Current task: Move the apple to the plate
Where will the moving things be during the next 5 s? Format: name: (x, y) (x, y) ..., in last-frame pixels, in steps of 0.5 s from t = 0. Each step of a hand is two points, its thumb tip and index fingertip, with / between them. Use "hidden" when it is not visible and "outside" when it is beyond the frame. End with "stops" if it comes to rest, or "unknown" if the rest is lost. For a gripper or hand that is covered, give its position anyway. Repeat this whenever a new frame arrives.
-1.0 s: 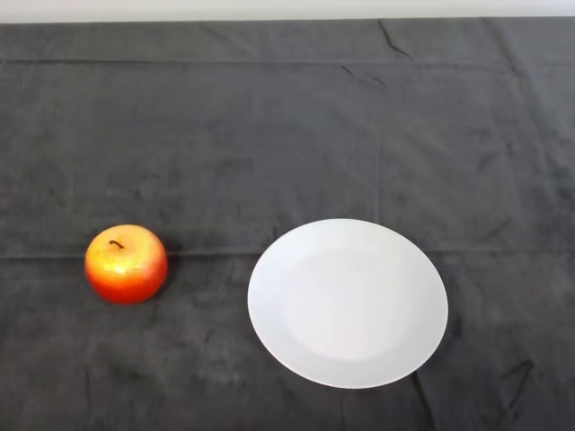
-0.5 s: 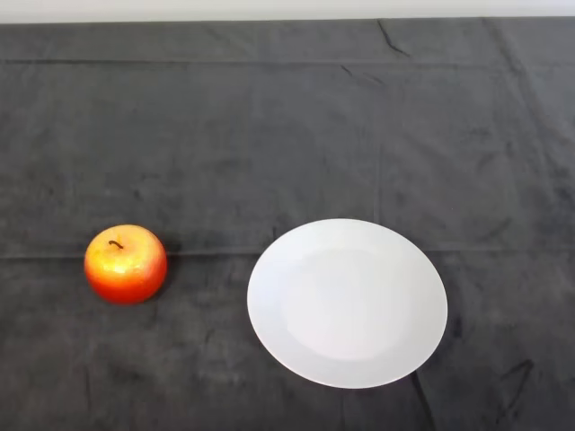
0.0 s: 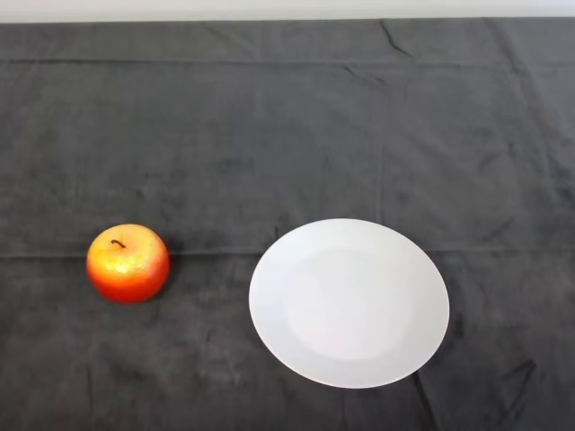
red and yellow apple: (126, 264) (126, 264) (126, 264) (126, 264) (123, 265) (148, 267) (167, 226) (244, 229) (309, 275) (330, 305) (332, 305)
black robot hand: outside outside (45, 290)/(0, 193) (130, 294)/(8, 156) (176, 312)/(82, 162) (190, 294)/(176, 213) (213, 260)/(197, 173) (290, 267)/(276, 176) (349, 320)/(351, 225) (366, 356)/(377, 263) (367, 362)/(374, 231)

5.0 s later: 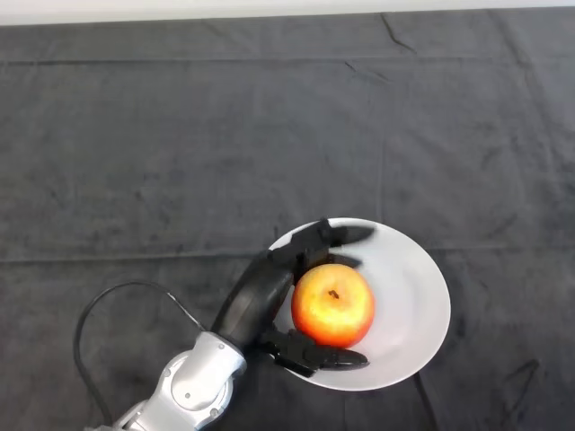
black robot hand: (367, 362)/(374, 231) (337, 375)/(315, 180) (268, 323)/(221, 126) (188, 291)/(99, 102) (95, 272)/(0, 112) outside outside outside outside outside outside

